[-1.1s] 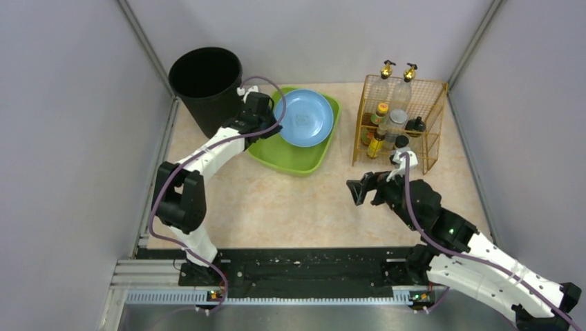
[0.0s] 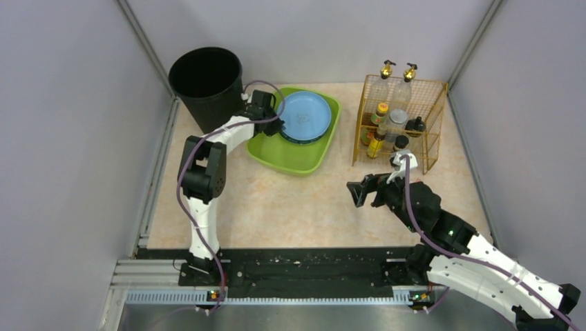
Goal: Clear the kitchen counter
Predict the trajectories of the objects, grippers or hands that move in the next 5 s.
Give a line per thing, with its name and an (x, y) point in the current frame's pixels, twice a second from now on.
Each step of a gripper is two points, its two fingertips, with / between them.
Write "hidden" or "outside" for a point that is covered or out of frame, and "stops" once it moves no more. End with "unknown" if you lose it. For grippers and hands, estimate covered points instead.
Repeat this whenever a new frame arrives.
pink mug: hidden hidden hidden hidden (407, 201) (407, 201) (407, 201) hidden hidden (370, 185) (329, 164)
robot's left gripper: (283, 128)/(283, 128) (281, 131)/(286, 127) (276, 134)/(286, 127) (272, 144)/(283, 137) (270, 157)/(283, 152) (255, 163)/(277, 158) (240, 174)/(264, 172) (234, 181)/(258, 180) (227, 182)/(253, 183) (219, 181)/(245, 182) (217, 181)/(244, 182)
robot's right gripper: (348, 183)/(374, 175) (349, 183)/(375, 176) (356, 180)/(384, 175) (373, 172)/(403, 175) (385, 169)/(414, 177) (385, 176)/(411, 185) (386, 182)/(407, 188) (390, 188)/(400, 191) (393, 187)/(395, 188) (361, 174)/(362, 174) (321, 156)/(322, 156)

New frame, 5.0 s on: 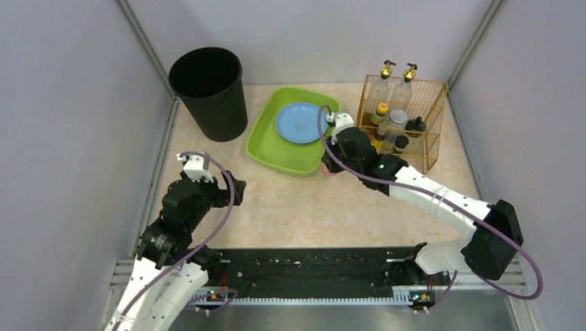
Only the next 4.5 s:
pink mug: (331, 165) (312, 151) (295, 148) (293, 153) stops
robot's left gripper: (217, 181)/(244, 182) (216, 181)/(243, 182) (215, 181)/(242, 182) (215, 181)/(242, 182) (214, 181)/(241, 181) (214, 181)/(241, 181) (213, 181)/(240, 181) (212, 181)/(239, 181) (206, 181)/(234, 181) (197, 181)/(225, 180)
robot's right gripper: (324, 158)/(325, 157) (302, 149)/(303, 148) (294, 153)/(295, 152) (293, 162)/(292, 161) (289, 160)/(289, 155) (286, 157)/(286, 148) (291, 156)/(300, 128) (315, 150)/(338, 130) (358, 143)/(389, 136) (369, 147)/(400, 142)

